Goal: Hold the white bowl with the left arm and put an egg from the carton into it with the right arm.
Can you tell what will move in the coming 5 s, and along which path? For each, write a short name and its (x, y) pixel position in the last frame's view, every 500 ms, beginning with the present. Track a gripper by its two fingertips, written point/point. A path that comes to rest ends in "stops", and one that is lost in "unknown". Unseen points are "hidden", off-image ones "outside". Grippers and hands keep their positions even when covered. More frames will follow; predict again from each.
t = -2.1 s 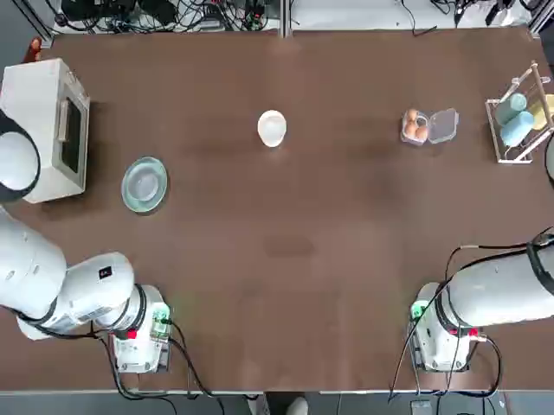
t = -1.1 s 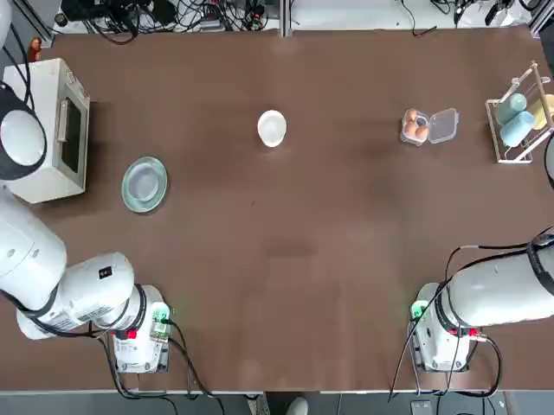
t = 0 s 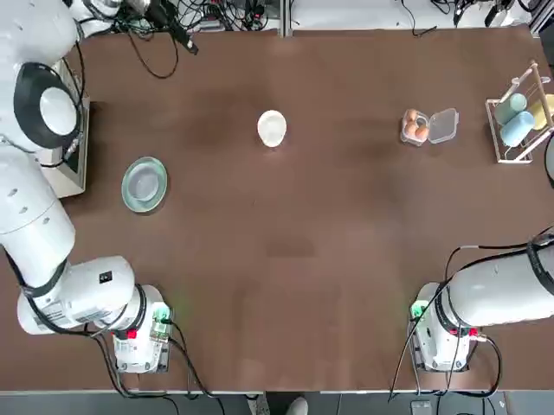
left gripper: (196, 48)/(195, 54) (219, 88)/(215, 100) (235, 106)/(228, 122) (243, 109)/(236, 127) (251, 111)/(244, 132) (258, 114)/(249, 137) (261, 117)/(252, 141) (263, 118)/(256, 143) stops
right gripper: (455, 26)/(486, 24) (454, 27)/(484, 27) (445, 30)/(474, 32) (432, 53)/(458, 55) (418, 76)/(443, 78) (409, 95)/(432, 96) (406, 105)/(428, 107) (405, 110)/(426, 112) (404, 113)/(426, 115) stops

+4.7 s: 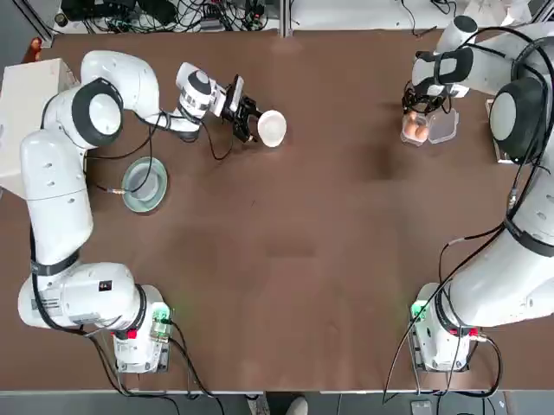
brown egg: (412, 115) (412, 115) (412, 115) (413, 116) (414, 114) (413, 110) (404, 107) (396, 104) (383, 101) (369, 99) (357, 96)
right gripper: (404, 115)/(425, 116) (405, 115)/(423, 116) (407, 115)/(421, 116) (408, 114)/(420, 115) (409, 112)/(420, 112) (408, 106)/(420, 107) (399, 103)/(411, 104) (390, 100)/(402, 102) (378, 96)/(390, 98) (365, 93)/(376, 96) (352, 91)/(364, 94)

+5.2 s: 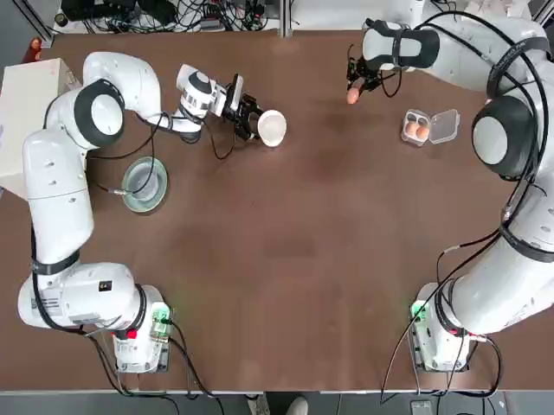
brown egg: (352, 95) (335, 92) (315, 93) (296, 98) (281, 110) (275, 120) (269, 127) (272, 128) (278, 129) stops
left gripper: (264, 115)/(259, 138) (264, 114)/(258, 137) (264, 114)/(258, 137) (264, 114)/(258, 137) (264, 114)/(258, 138) (264, 115)/(259, 138) (263, 116)/(259, 140) (258, 110)/(254, 134) (252, 103)/(248, 127) (227, 81)/(226, 104) (202, 60)/(203, 81)
right gripper: (348, 90)/(359, 93) (331, 86)/(342, 91) (311, 88)/(322, 94) (293, 92)/(303, 99) (278, 104)/(288, 112) (272, 114)/(282, 122) (267, 110)/(283, 126) (283, 102)/(302, 117) (306, 94)/(325, 106) (346, 77)/(368, 86) (387, 60)/(411, 65)

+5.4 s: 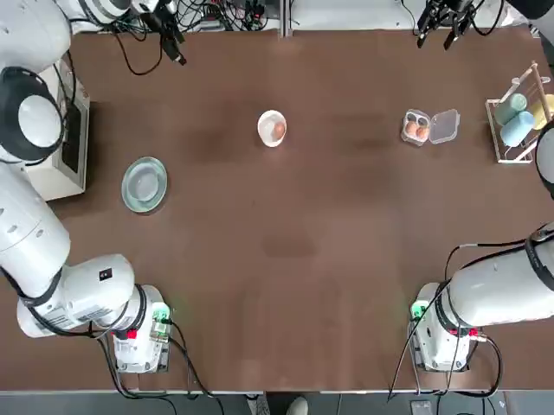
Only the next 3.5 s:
left gripper: (183, 42)/(184, 63) (169, 26)/(168, 46) (159, 17)/(157, 29) (152, 14)/(151, 24) outside outside outside outside
right gripper: (419, 47)/(446, 48) (423, 46)/(451, 49) (427, 43)/(455, 45) (431, 38)/(460, 39) (432, 32)/(463, 32) (433, 28)/(463, 29) (432, 25)/(463, 27) (432, 23)/(462, 25)

